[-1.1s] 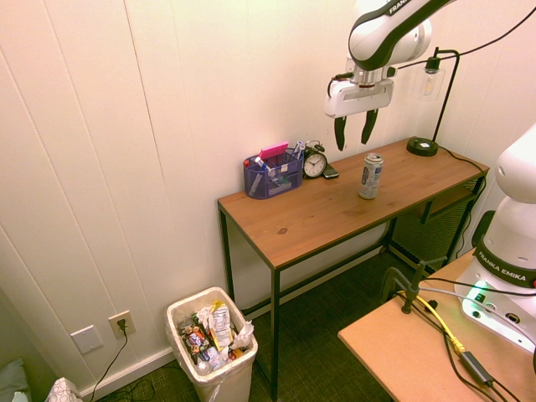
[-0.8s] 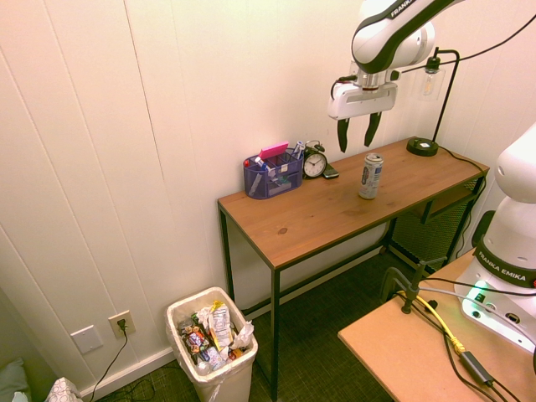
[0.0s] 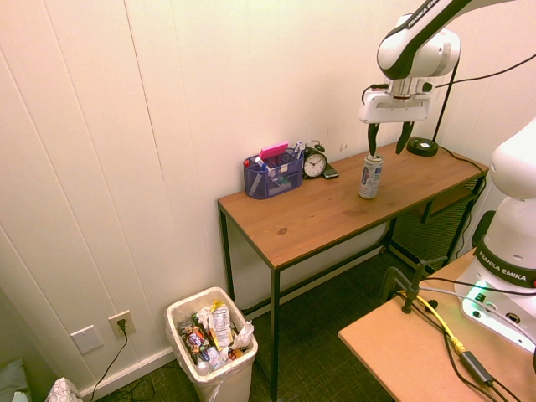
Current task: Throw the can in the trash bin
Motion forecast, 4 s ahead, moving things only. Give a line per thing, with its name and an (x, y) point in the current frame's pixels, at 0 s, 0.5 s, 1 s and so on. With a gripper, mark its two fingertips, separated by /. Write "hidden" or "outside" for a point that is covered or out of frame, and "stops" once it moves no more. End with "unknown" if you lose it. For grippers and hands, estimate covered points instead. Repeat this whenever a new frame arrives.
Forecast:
silver beverage can: (371, 176) (371, 176) (371, 176) (370, 177) (348, 164) (319, 148) (276, 161) (238, 189) (220, 208)
robot gripper: (373, 156)/(397, 154) (366, 161)/(389, 159) (366, 164)/(386, 162) (365, 168)/(383, 165) (342, 158)/(360, 152) (312, 143)/(332, 135) (268, 158)/(286, 147) (230, 188)/(246, 173) (212, 207)/(227, 191)

